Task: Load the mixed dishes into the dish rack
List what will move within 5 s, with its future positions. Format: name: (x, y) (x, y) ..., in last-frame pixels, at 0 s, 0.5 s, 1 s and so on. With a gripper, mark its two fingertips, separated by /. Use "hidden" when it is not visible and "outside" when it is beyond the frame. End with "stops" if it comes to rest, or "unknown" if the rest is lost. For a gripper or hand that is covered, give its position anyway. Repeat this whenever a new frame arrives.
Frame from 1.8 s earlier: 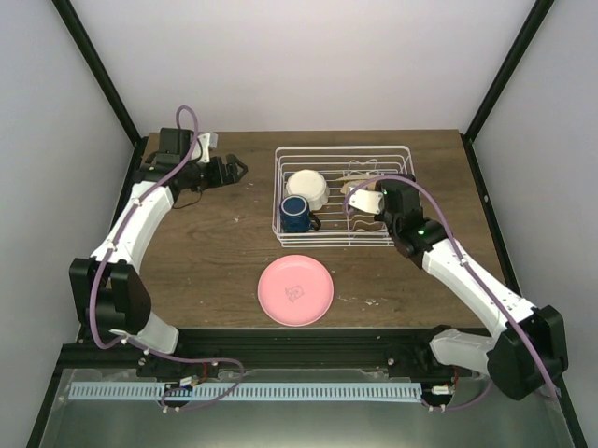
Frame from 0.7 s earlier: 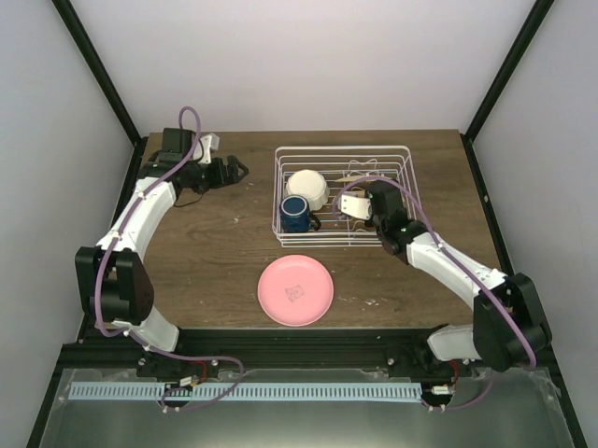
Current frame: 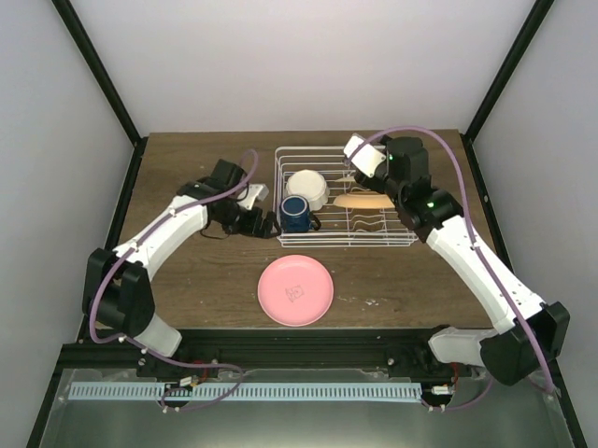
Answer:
pink plate: (295, 290) (295, 290) (295, 290) (295, 290) (295, 290) (295, 291) (290, 282) (273, 234) (251, 168) (263, 169) (276, 170)
white wire dish rack: (346, 196) (346, 196) (352, 194) (357, 192) stops
robot's left gripper: (253, 229)/(280, 233) (247, 258)/(276, 266) (258, 257)/(284, 267) (253, 264)/(279, 274) (246, 274)/(272, 282) (255, 283)/(265, 286) (258, 281)/(259, 281) (235, 224)/(237, 224) (214, 172)/(215, 172) (227, 167)/(228, 167) (240, 172)/(241, 172)
robot's right gripper: (361, 161)/(377, 137) (349, 157)/(371, 135) (350, 161)/(368, 142) (349, 162)/(367, 143) (349, 165)/(367, 146) (350, 168)/(365, 152) (342, 169)/(355, 157) (328, 151)/(343, 141) (339, 137)/(360, 128) (322, 160)/(336, 154) (298, 176)/(305, 172)

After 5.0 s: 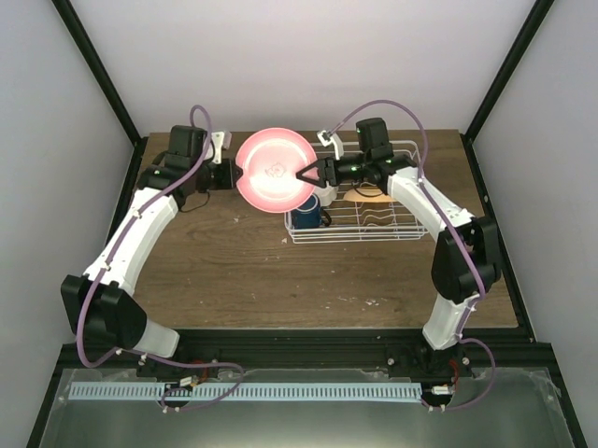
pink plate: (277, 170) (282, 165) (307, 177) (343, 198) (379, 219) (392, 220) (393, 210) (394, 198) (394, 194) (391, 197) (386, 199)
orange plate: (378, 195) (378, 195) (378, 193) (378, 190) (378, 188) (378, 185) stops
robot's left gripper: (240, 172)/(241, 172) (241, 173)/(248, 173) (204, 151)/(236, 148) (201, 147)/(233, 144) (205, 150)/(236, 147) (204, 149)/(236, 147) (204, 150)/(236, 147) (204, 151)/(236, 148) stops
robot's right gripper: (298, 176)/(305, 172) (304, 171)/(306, 170) (338, 142)/(342, 140) (370, 182)/(373, 178) (399, 211)/(400, 207) (402, 182)/(403, 178) (401, 184)/(402, 180) (400, 180)/(401, 176) (401, 176)/(401, 172) (394, 188)/(394, 185) (390, 193)/(391, 181)

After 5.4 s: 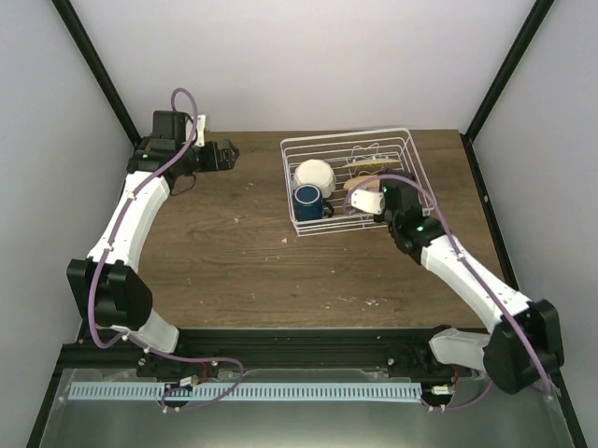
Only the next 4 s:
pink plate: (384, 202) (383, 202) (383, 203) (383, 203) (383, 203) (383, 203) (375, 202) (369, 200) (367, 200)
white wire dish rack: (356, 182) (356, 182) (356, 182) (356, 182) (356, 182) (356, 182) (351, 179) (347, 176) (346, 175)
dark blue mug: (309, 203) (309, 203) (309, 203) (309, 203) (309, 203) (309, 203) (302, 195) (298, 189) (297, 188)
robot's left gripper: (206, 155)/(237, 152) (212, 159)/(242, 155) (213, 160)/(242, 155) (221, 166)/(249, 160) (243, 167)/(269, 162) (258, 170)/(283, 164) (257, 164)/(282, 158) (252, 166)/(277, 160) (209, 158)/(238, 151)
robot's right gripper: (383, 197)/(386, 168) (365, 192)/(381, 156) (391, 123)/(428, 113) (435, 152)/(471, 157) (434, 184)/(469, 190) (437, 196)/(473, 202) (429, 199)/(465, 205) (422, 203)/(457, 207) (444, 187)/(481, 191)

